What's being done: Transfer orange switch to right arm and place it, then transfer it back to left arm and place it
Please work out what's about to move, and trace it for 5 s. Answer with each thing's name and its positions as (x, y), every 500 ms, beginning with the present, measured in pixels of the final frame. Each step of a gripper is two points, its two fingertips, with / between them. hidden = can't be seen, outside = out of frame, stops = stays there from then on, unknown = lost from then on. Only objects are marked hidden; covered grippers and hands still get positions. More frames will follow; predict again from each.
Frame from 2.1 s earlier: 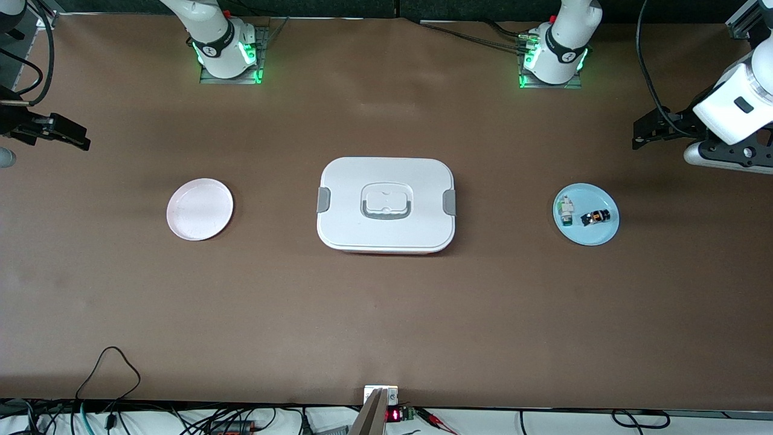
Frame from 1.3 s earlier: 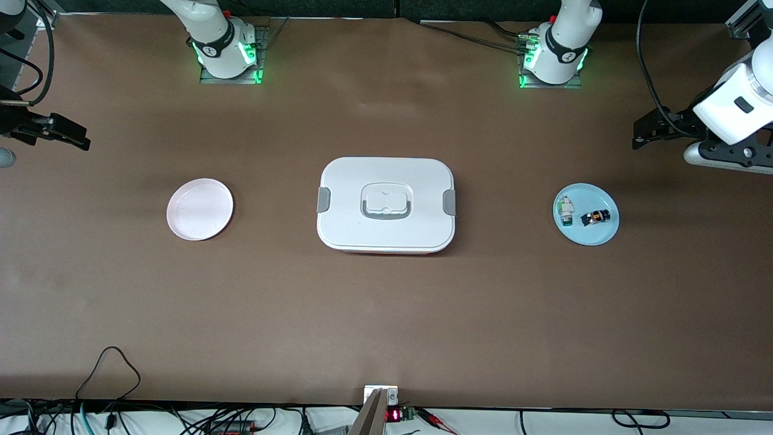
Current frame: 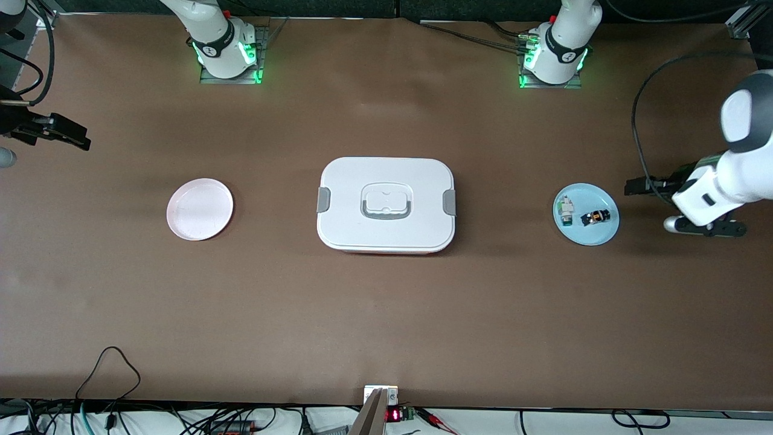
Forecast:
robot's left gripper: (626, 192)/(665, 195) (606, 206)/(640, 206) (601, 214)/(631, 212) (584, 217)/(613, 213) (578, 220)/(607, 216) (579, 221)/(608, 217) (582, 220)/(610, 217) (586, 219)/(614, 216) (584, 219)/(612, 215) (585, 218)/(606, 216) (583, 212)/(604, 209)

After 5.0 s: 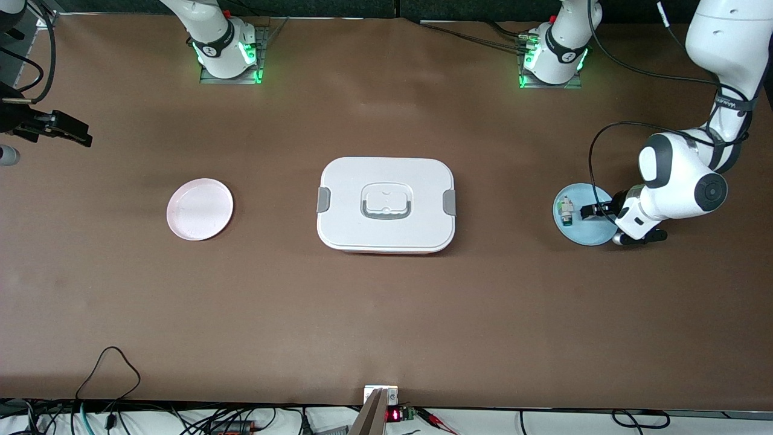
orange and black switch: (593, 210) (587, 190) (563, 149) (527, 92) (458, 57) (398, 81) (377, 90) (355, 99) (351, 103) stops
robot's left gripper: (583, 212)/(604, 210) (577, 189)/(599, 186) (553, 150)/(577, 144) (520, 88)/(545, 76) (439, 55)/(464, 32) (387, 101)/(405, 67) (341, 114)/(354, 77) (343, 117)/(355, 80) (344, 119)/(356, 81) (345, 120)/(357, 82) (347, 126)/(358, 87)
robot's right gripper: (39, 138)/(88, 142) (39, 138)/(87, 142) (40, 138)/(89, 142) (42, 136)/(90, 139) (92, 140)/(127, 131) (151, 153)/(171, 140) (215, 157)/(215, 138) (269, 147)/(261, 122) (303, 135)/(292, 107) (346, 127)/(338, 100) (362, 122)/(355, 95)

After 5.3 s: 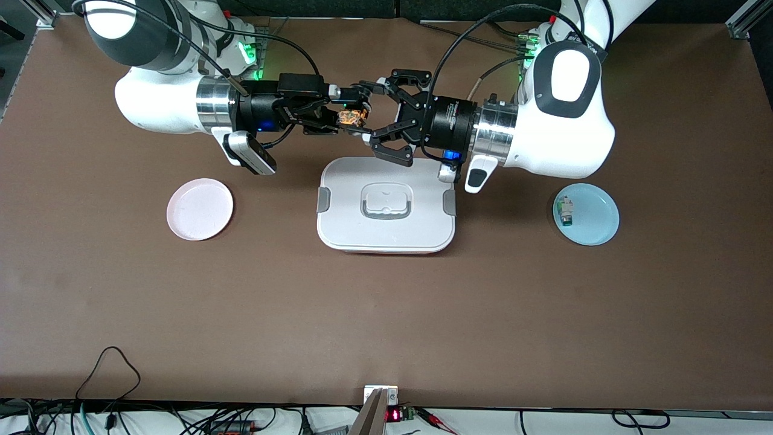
orange and black switch: (354, 110) (354, 109) (354, 109) (353, 108) (344, 111) (314, 122) (266, 143) (197, 172) (174, 185) (181, 193) (196, 196)
robot's left gripper: (347, 127)/(358, 88) (347, 126)/(358, 87) (347, 126)/(358, 87) (349, 134)/(362, 87) (352, 139)/(366, 86) (363, 121)/(385, 80) (397, 96)/(431, 88) (425, 94)/(462, 105) (460, 109)/(499, 126) (548, 128)/(588, 144) (643, 134)/(691, 144)
robot's right gripper: (364, 119)/(358, 96) (367, 114)/(365, 102) (367, 114)/(365, 102) (367, 115)/(364, 102) (363, 117)/(362, 104) (327, 131)/(329, 116) (267, 153)/(275, 141) (193, 180)/(203, 167) (168, 190)/(174, 177) (176, 201)/(180, 189) (196, 207)/(198, 195)

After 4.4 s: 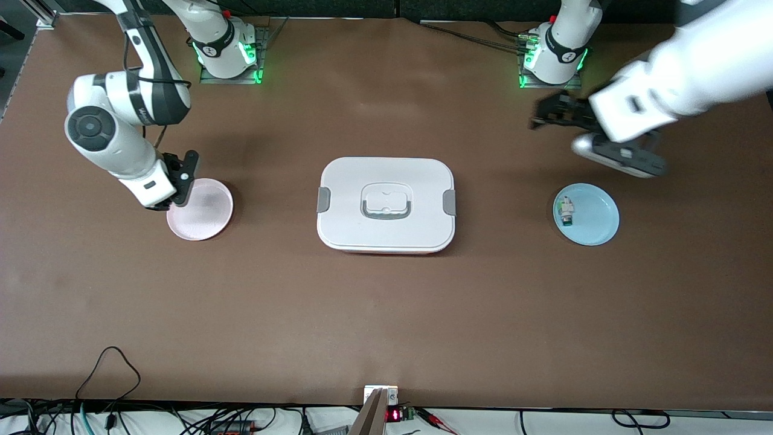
orange and black switch: (179, 192) (195, 196) (197, 201) stops
robot's left gripper: (533, 125)/(575, 141) (640, 136)/(688, 146) (636, 132)/(686, 134) (629, 136)/(680, 138) (632, 132)/(682, 139) (631, 128)/(682, 135) (629, 129)/(679, 134) (629, 129)/(679, 134) (628, 129)/(678, 135) (627, 145)/(677, 151) (627, 145)/(677, 151)
robot's right gripper: (173, 201)/(178, 188) (195, 206)/(197, 194) (193, 212)/(195, 200) (197, 214)/(199, 203) (189, 220)/(197, 195) (165, 232)/(184, 202) (146, 233)/(174, 204) (139, 211)/(176, 195) (127, 157)/(170, 151) (36, 142)/(81, 150) (35, 156)/(82, 164)

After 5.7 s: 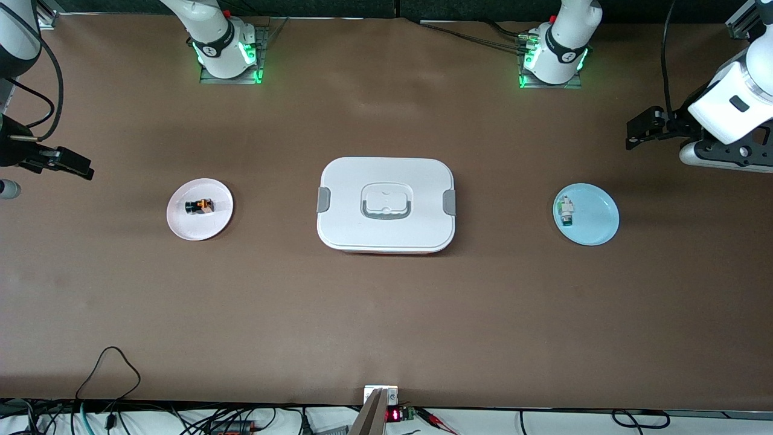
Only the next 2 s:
robot's right gripper: (43, 169)/(89, 175) (50, 168)/(95, 174) (39, 149)/(85, 155) (39, 149)/(86, 154) (31, 143)/(81, 147)

